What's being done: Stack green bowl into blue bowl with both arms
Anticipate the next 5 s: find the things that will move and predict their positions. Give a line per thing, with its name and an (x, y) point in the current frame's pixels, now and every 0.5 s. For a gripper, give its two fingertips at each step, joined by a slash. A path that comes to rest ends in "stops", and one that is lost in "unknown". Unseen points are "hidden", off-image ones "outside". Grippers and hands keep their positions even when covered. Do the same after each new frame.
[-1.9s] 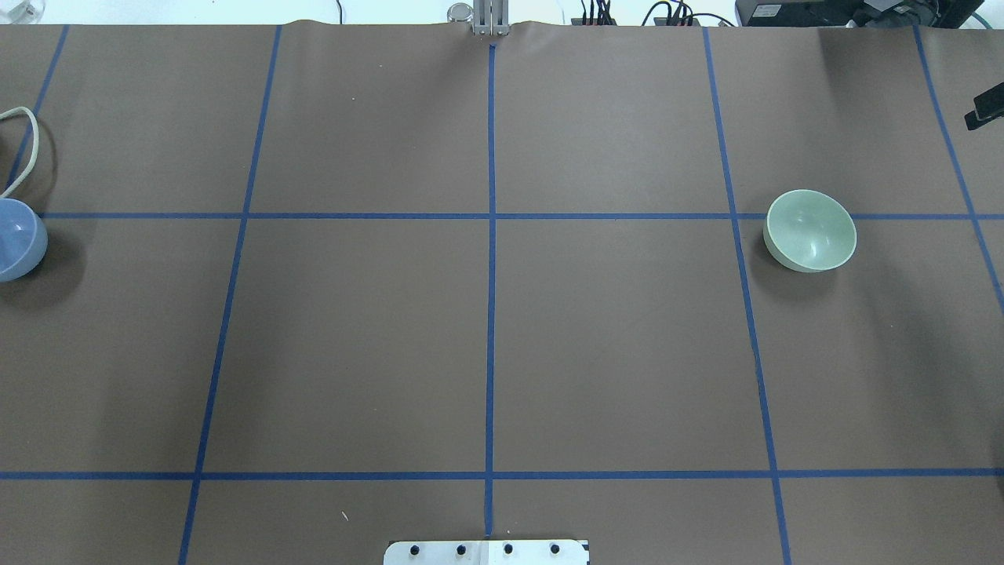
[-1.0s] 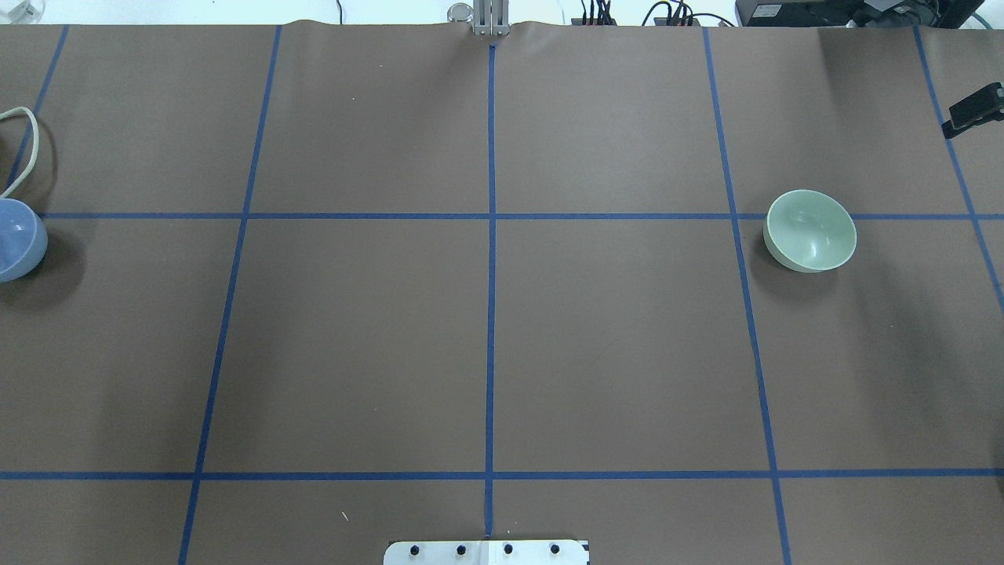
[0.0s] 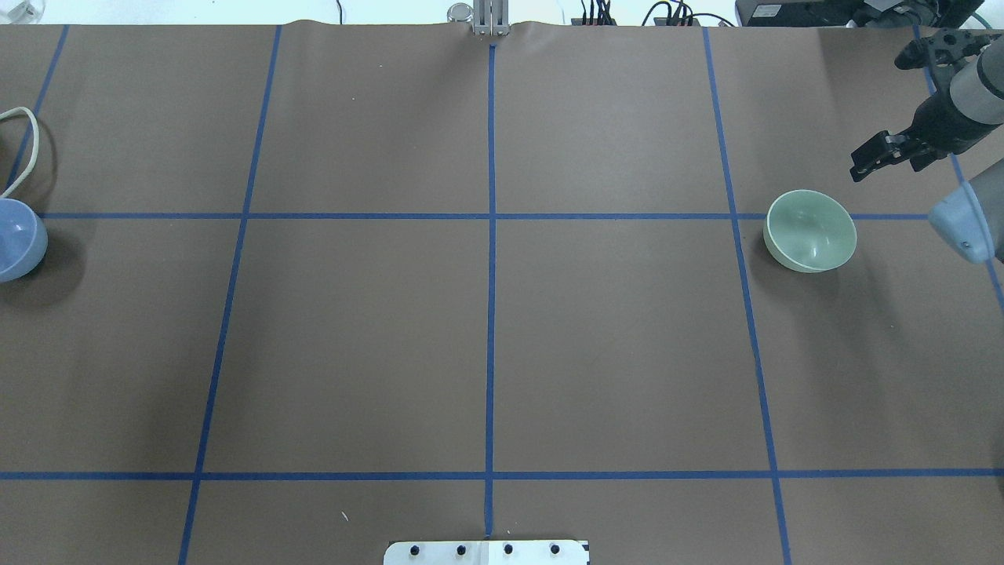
robot's right gripper: (856, 176)/(912, 166) (852, 181)/(907, 170) (844, 181)/(898, 172) (842, 178)/(896, 171) (841, 178)/(895, 170) (841, 178)/(895, 170) (841, 178)/(895, 171) (843, 185)/(898, 178) (836, 198)/(889, 191) stops

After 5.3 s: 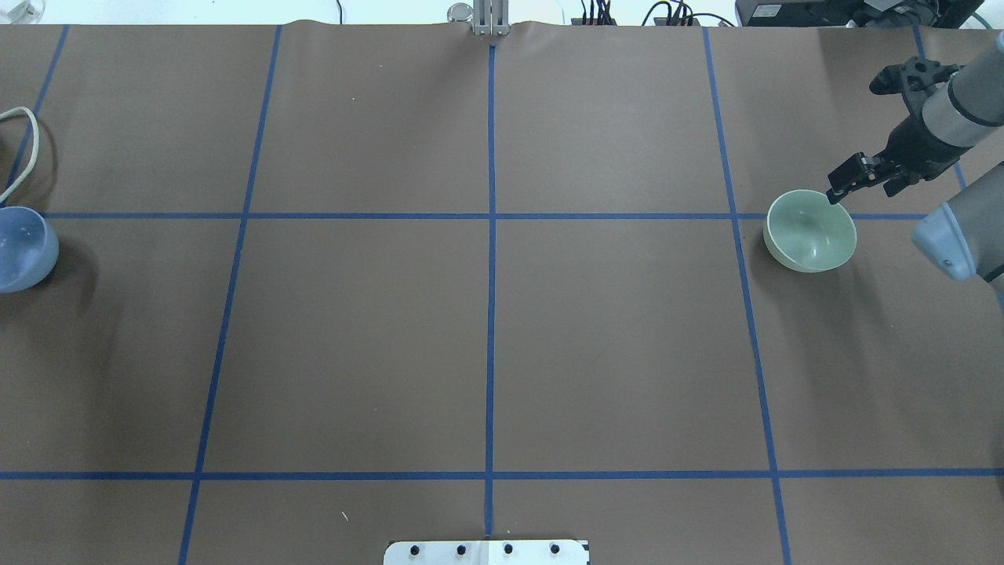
blue bowl: (13, 250) (51, 213) (89, 176) (144, 152) (170, 158) (199, 162) (288, 186) (358, 218) (420, 254) (482, 290) (486, 296)
green bowl: (810, 231) (810, 231) (810, 231) (810, 231) (807, 227) (795, 214) (778, 179) (755, 149) (729, 119) (703, 90) (701, 89)
robot's left gripper: outside outside (39, 179)/(42, 179) (100, 155)/(103, 155) (118, 163)/(120, 162) (149, 168)/(151, 168) (278, 207)/(281, 206) (391, 258)/(393, 257) (431, 286)/(434, 285) (439, 301)/(441, 300) (443, 301)/(447, 300)
robot's right gripper: (832, 198)/(885, 191) (833, 200)/(887, 192) (839, 212)/(891, 205) (831, 224)/(881, 217) (826, 221)/(860, 217) (829, 212)/(832, 212) (805, 168)/(807, 168) (764, 121)/(766, 121) (744, 105)/(747, 106) stops

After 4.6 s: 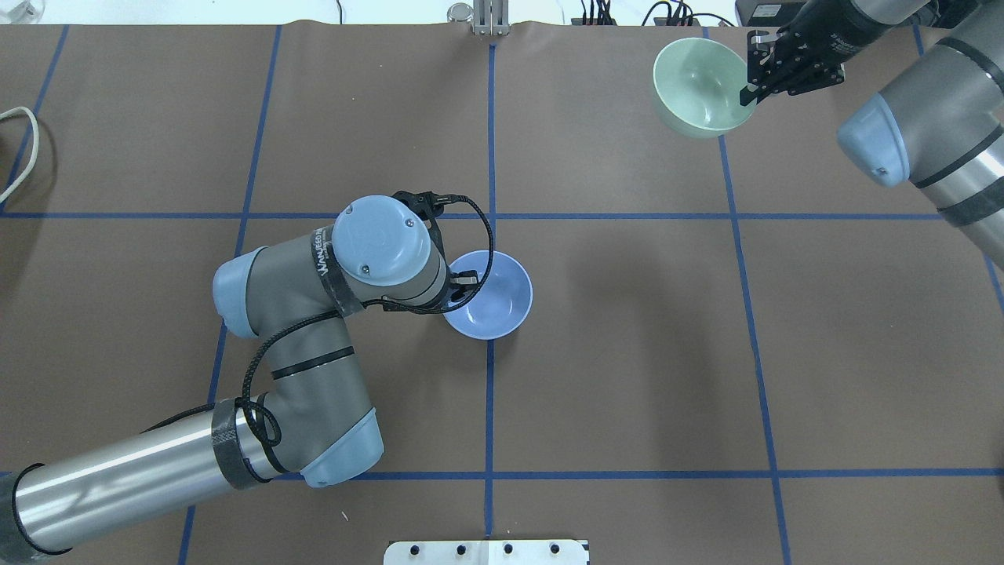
green bowl: (704, 88) (700, 89) (667, 104) (584, 145) (523, 195) (490, 257) (480, 290) (487, 297) (489, 289) (489, 279) (488, 278)
robot's left gripper: (440, 302)/(443, 301) (441, 301)/(451, 299) (384, 273)/(441, 269) (235, 188)/(297, 189) (54, 128)/(115, 135) outside outside outside outside stops
robot's right gripper: (743, 101)/(745, 102) (741, 101)/(744, 102) (711, 107)/(714, 108) (625, 152)/(627, 153) (562, 212)/(565, 213) (531, 273)/(534, 274) (527, 303)/(530, 303) (531, 306)/(534, 307) (532, 299)/(535, 300) (535, 288)/(537, 289) (533, 287)/(536, 288)

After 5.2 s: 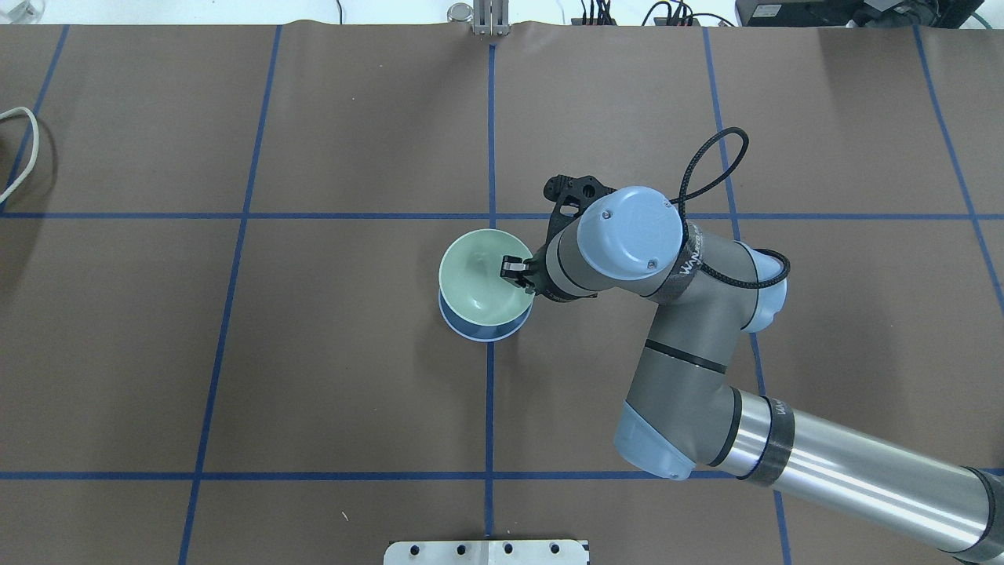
robot's right gripper: (532, 287)/(535, 288) (528, 286)/(530, 286) (525, 294)/(527, 295) (525, 298)/(527, 298) (519, 295)/(532, 298) (522, 246)/(572, 257) (634, 166)/(690, 170) (760, 102)/(818, 107) (858, 101)/(916, 107) (934, 124)/(994, 123) (991, 126)/outside

